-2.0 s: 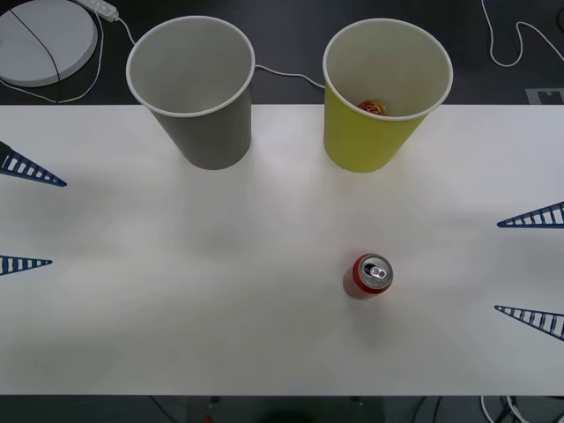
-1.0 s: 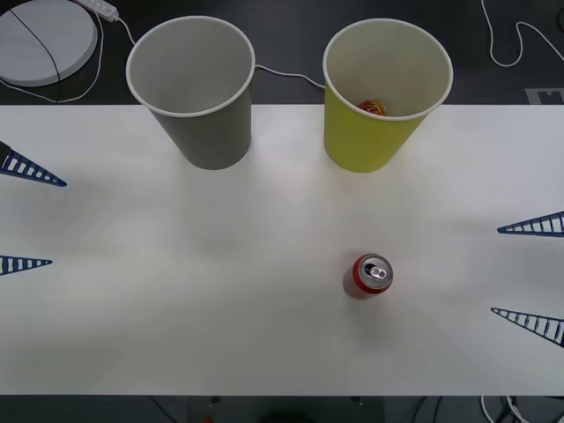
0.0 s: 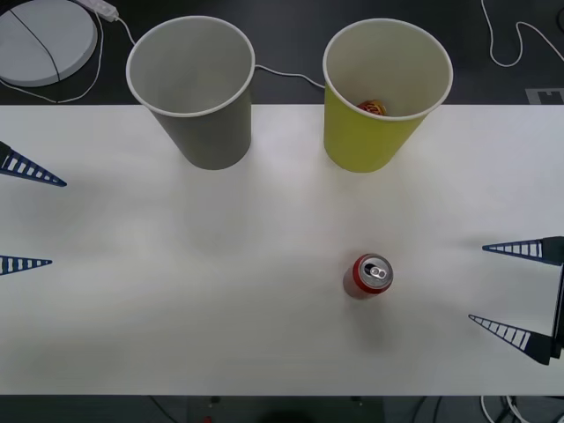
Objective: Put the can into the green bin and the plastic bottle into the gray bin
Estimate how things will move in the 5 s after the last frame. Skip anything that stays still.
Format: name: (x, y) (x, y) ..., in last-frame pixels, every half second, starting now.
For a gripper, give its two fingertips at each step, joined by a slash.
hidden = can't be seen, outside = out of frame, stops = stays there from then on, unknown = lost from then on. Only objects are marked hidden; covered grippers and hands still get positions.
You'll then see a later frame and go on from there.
red soda can: (368, 276) (368, 276) (368, 276) (368, 276) (368, 276) (368, 276) (368, 276) (368, 276) (373, 275) (399, 269) (428, 263)
robot's right gripper: (472, 316)/(484, 252) (459, 324)/(471, 262) (426, 325)/(441, 268) (394, 324)/(410, 270) (369, 317)/(388, 265) (346, 307)/(369, 257) (335, 300)/(358, 252) (342, 285)/(352, 265) (348, 280)/(354, 267) (373, 280)/(378, 266) (405, 269)/(410, 255)

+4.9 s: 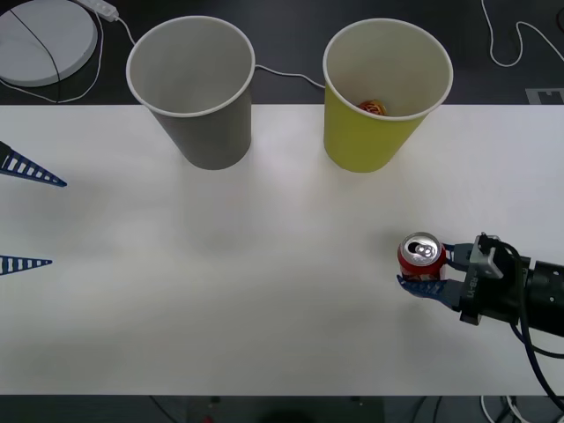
red soda can: (422, 264) (466, 250) (513, 226) (537, 187) (525, 131) (485, 78) (442, 57) (414, 81) (385, 105) (380, 112) (384, 112)
robot's right gripper: (400, 270)/(405, 256) (444, 259)/(449, 245) (495, 240)/(502, 227) (516, 200)/(525, 187) (502, 151)/(511, 138) (465, 94)/(473, 79) (415, 57)/(423, 43) (400, 48)/(408, 35) (394, 62)/(421, 17) (422, 64)/(451, 10) (458, 101)/(484, 34)

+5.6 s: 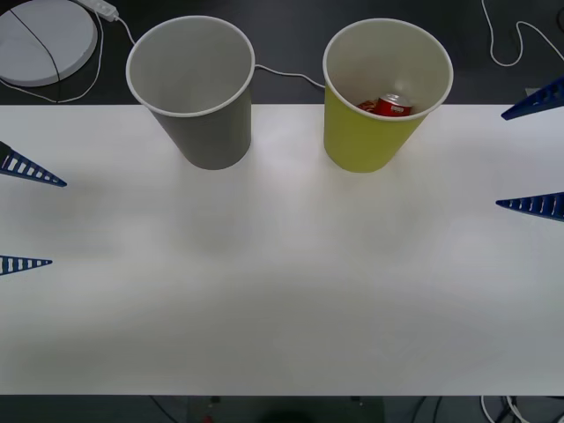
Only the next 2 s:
robot's right gripper: (499, 194)/(504, 114) (527, 252)/(523, 169) (545, 286)/(536, 203) (546, 322)/(531, 239) (532, 325)/(520, 242)

